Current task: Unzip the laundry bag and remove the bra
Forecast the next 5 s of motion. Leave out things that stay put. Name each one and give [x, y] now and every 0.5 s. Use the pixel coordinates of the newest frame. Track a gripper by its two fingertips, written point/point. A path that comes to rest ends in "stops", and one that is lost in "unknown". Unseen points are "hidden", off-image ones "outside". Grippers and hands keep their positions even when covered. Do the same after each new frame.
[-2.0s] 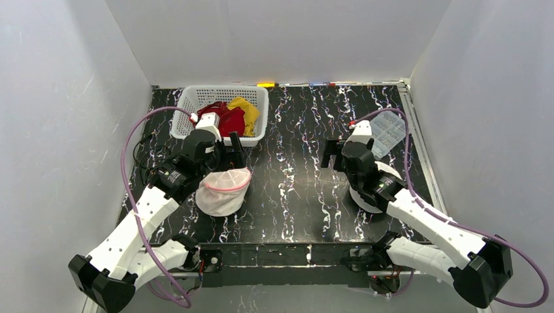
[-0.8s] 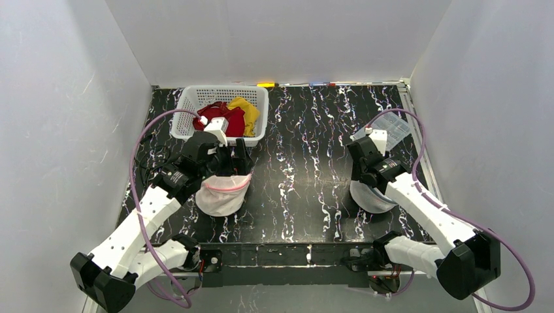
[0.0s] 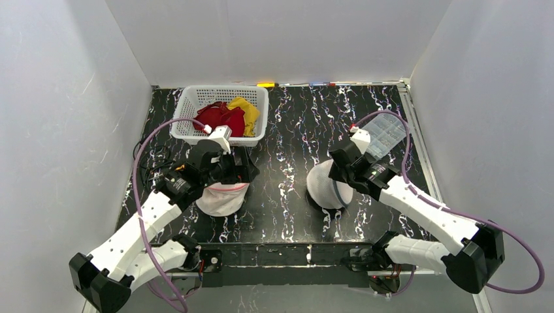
white mesh laundry bag with blue-grey zipper: [330, 184] [326, 182] [324, 181] [324, 181] [319, 179] [307, 176] [295, 172] [283, 172] [284, 180] [290, 178] [292, 177]
robot's left gripper: [237, 172]/[259, 170] [247, 180]/[269, 182] [270, 183]/[291, 186] [301, 185]/[320, 183] [305, 189]/[318, 187] [309, 187]/[318, 186] [303, 180]/[304, 180] [291, 174]/[292, 175] [284, 183]/[284, 184] [281, 183]/[281, 184] [281, 179]/[282, 182]
robot's right gripper: [334, 169]/[334, 169] [305, 164]/[328, 170] [333, 163]/[355, 167] [334, 173]/[356, 177] [333, 175]/[355, 178] [332, 174]/[355, 177] [327, 169]/[350, 169] [314, 169]/[336, 163] [309, 175]/[326, 166] [309, 176]/[317, 170] [312, 173]/[312, 173]

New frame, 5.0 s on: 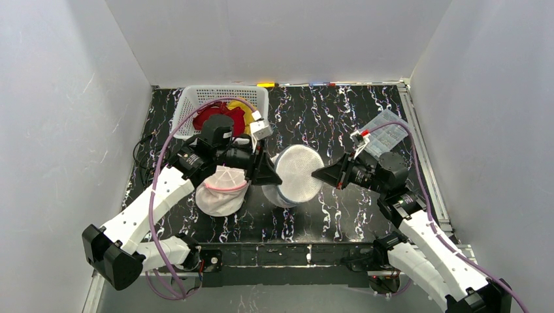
white mesh laundry bag with blue-grey zipper: [293, 176] [311, 159] [318, 170] [319, 172] [318, 173] [317, 174] [283, 162] [263, 160] [271, 160] [277, 154] [278, 152]
robot's left gripper: [281, 175]/[282, 181] [263, 171]/[276, 168] [282, 187]/[295, 178] [294, 181]/[308, 173] [303, 186]/[312, 181] [308, 181]/[309, 181] [289, 161]/[290, 160] [266, 156]/[267, 155] [274, 154]/[275, 154] [278, 149]/[278, 149] [277, 148]/[278, 147]
robot's right gripper: [312, 172]/[312, 172] [325, 160]/[325, 160] [330, 171]/[330, 171] [331, 174]/[331, 174] [331, 175]/[331, 175] [326, 174]/[332, 180] [329, 160]/[348, 161] [316, 160]/[333, 159] [310, 170]/[320, 167] [301, 171]/[311, 167] [299, 170]/[309, 167]

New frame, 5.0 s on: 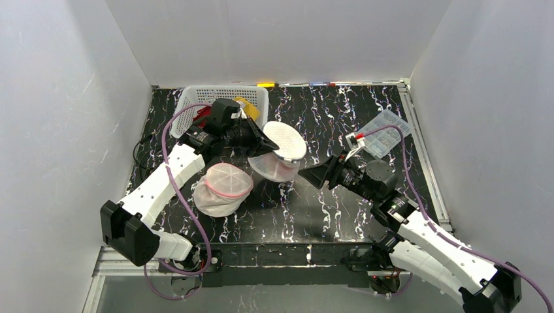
white mesh laundry bag with blue-grey zipper: [278, 152] [282, 155] [287, 156] [288, 156] [288, 156] [286, 158] [288, 163] [298, 169] [306, 175] stops
robot's left gripper: [277, 148]/[278, 147] [280, 150]/[280, 149] [283, 151]/[284, 150] [284, 151]/[285, 150] [284, 151]/[285, 150] [284, 152]/[285, 151] [284, 158]/[284, 158] [295, 169]/[296, 168] [286, 184]/[304, 175] [274, 198]/[293, 188] [291, 196]/[306, 186]
robot's right gripper: [299, 170]/[309, 167] [295, 169]/[303, 166] [295, 171]/[302, 167] [296, 170]/[300, 166] [297, 169]/[300, 167] [300, 169]/[300, 169] [310, 175]/[310, 175] [319, 188]/[319, 188] [320, 194]/[320, 194] [319, 193]/[319, 193] [316, 195]/[316, 195]

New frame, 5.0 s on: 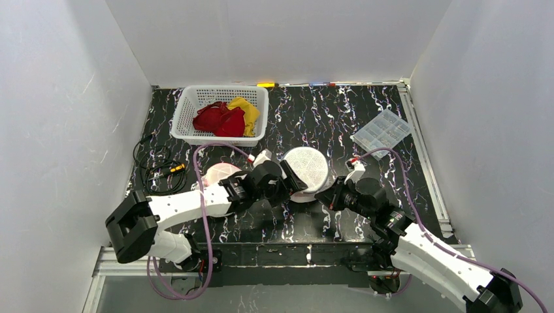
white mesh laundry bag with blue-grey zipper: [306, 175] [306, 175] [306, 176] [306, 174] [314, 167] [317, 174] stops
robot's left gripper: [290, 196]/[306, 186] [294, 193]/[302, 188] [297, 185]/[298, 184] [296, 182]/[298, 181] [305, 169]/[306, 169] [302, 176]/[310, 175] [279, 199]/[297, 189] [295, 192]/[308, 181] [304, 188]/[308, 184] [306, 184]/[308, 183] [301, 180]/[302, 179]

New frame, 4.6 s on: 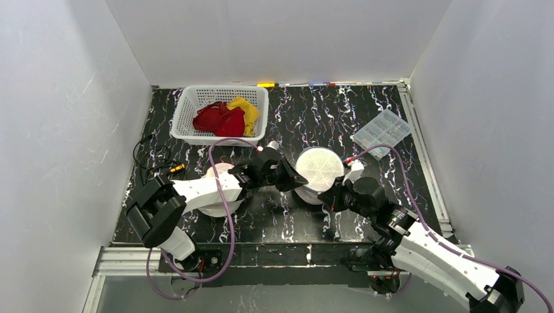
white mesh laundry bag with blue-grey zipper: [319, 176] [319, 173] [319, 174] [316, 181] [315, 181] [314, 180] [313, 179] [313, 171] [314, 175] [311, 186] [309, 187]
robot's left gripper: [305, 182]/[306, 181] [302, 176]/[304, 176] [311, 172]/[312, 172] [289, 185]/[304, 182] [288, 196]/[304, 185] [299, 189]/[307, 182] [303, 180]/[304, 180] [298, 174]/[298, 174] [314, 164]/[315, 164] [294, 177]/[307, 176] [280, 193]/[298, 184]

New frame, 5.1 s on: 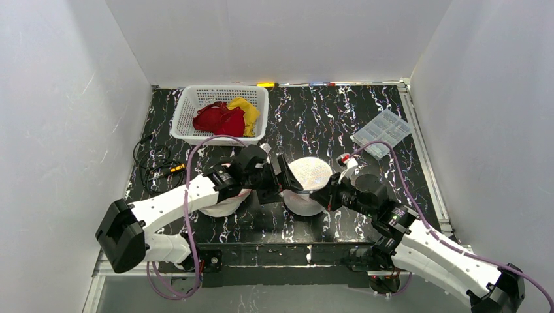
white mesh laundry bag with blue-grey zipper: [308, 187] [309, 187] [307, 185] [312, 175] [320, 168] [312, 181] [309, 183] [309, 183] [310, 183] [309, 182] [309, 175]
robot's left gripper: [283, 199]/[303, 188] [298, 194]/[308, 185] [303, 189]/[304, 188] [301, 178]/[302, 177] [311, 172]/[312, 172] [297, 180]/[309, 177] [278, 194]/[298, 187] [288, 196]/[307, 181] [296, 190]/[304, 184] [300, 186]/[301, 185] [302, 176]/[303, 175]
robot's right gripper: [310, 194]/[310, 194] [310, 195]/[310, 195] [313, 198]/[313, 198] [322, 195]/[322, 195] [321, 191]/[321, 191] [318, 195]/[318, 195] [315, 195]/[315, 195] [312, 195]/[312, 195] [312, 196]/[312, 196] [317, 197]/[317, 197] [322, 193]/[322, 193]

